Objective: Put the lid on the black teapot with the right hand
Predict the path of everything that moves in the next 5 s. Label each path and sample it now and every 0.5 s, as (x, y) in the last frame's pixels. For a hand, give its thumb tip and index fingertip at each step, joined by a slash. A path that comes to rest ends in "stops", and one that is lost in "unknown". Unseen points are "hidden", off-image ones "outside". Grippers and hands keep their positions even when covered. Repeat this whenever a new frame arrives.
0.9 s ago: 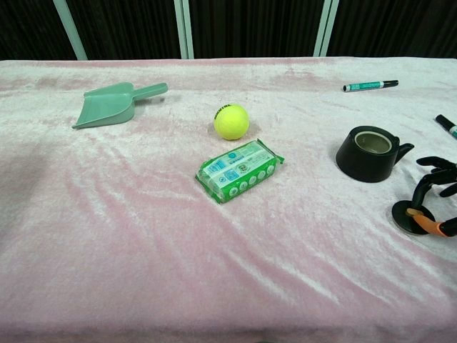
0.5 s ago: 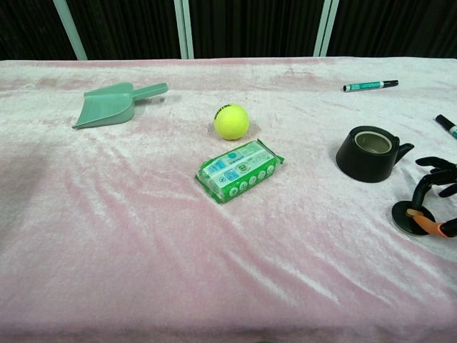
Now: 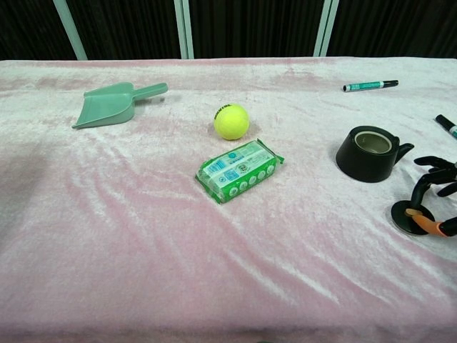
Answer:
black teapot lid with wooden knob: (412, 217) (409, 211) (417, 174) (412, 136) (393, 116) (381, 125) (376, 131) (375, 137) (374, 138) stops
black robot hand with orange thumb: (415, 218)/(414, 208) (411, 210)/(411, 201) (420, 173)/(419, 163) (415, 132)/(415, 124) (395, 111)/(394, 104) (383, 120)/(382, 114) (378, 127)/(377, 121) (377, 132)/(376, 126) (375, 134)/(374, 128) (375, 136)/(374, 131) (376, 139)/(376, 133)

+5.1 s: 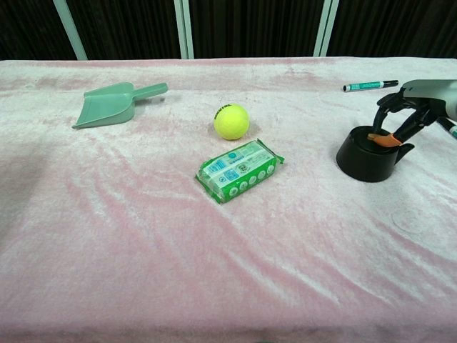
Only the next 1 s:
black robot hand with orange thumb: (376, 139)/(376, 133) (384, 119)/(381, 67) outside

